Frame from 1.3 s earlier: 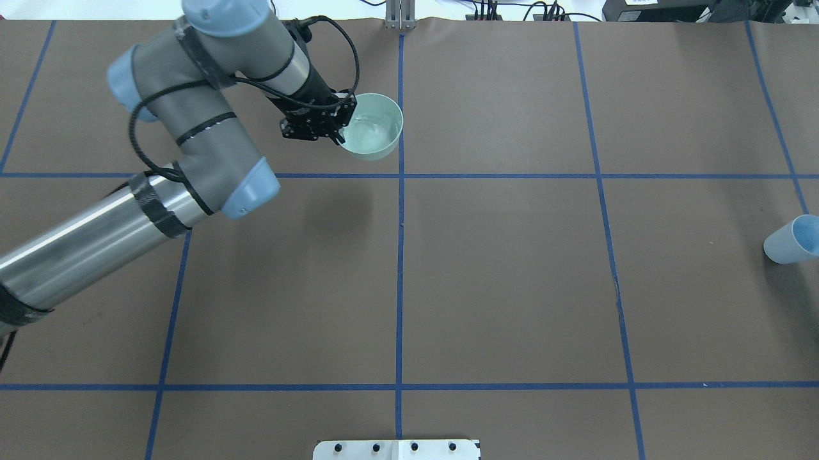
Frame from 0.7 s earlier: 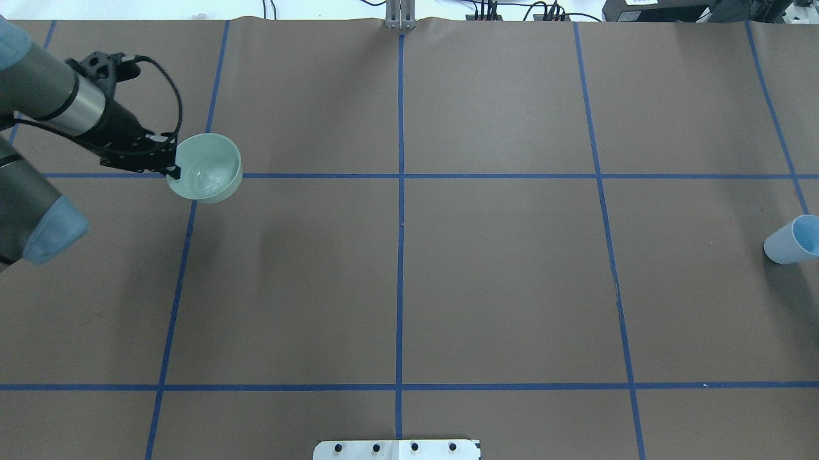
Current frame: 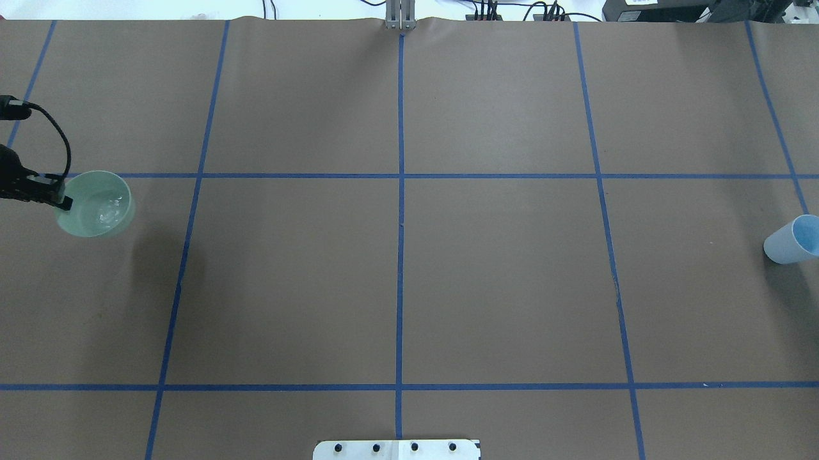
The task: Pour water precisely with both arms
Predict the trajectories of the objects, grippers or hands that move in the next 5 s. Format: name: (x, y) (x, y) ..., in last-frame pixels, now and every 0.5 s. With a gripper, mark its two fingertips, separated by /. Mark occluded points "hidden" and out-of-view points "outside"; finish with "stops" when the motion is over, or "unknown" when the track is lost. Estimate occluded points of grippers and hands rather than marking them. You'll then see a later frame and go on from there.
pale green bowl: (95, 203) (35, 210) (18, 221) stops
robot's left gripper: (64, 205)/(65, 205) (3, 208)/(4, 208) outside outside outside outside outside outside outside outside outside

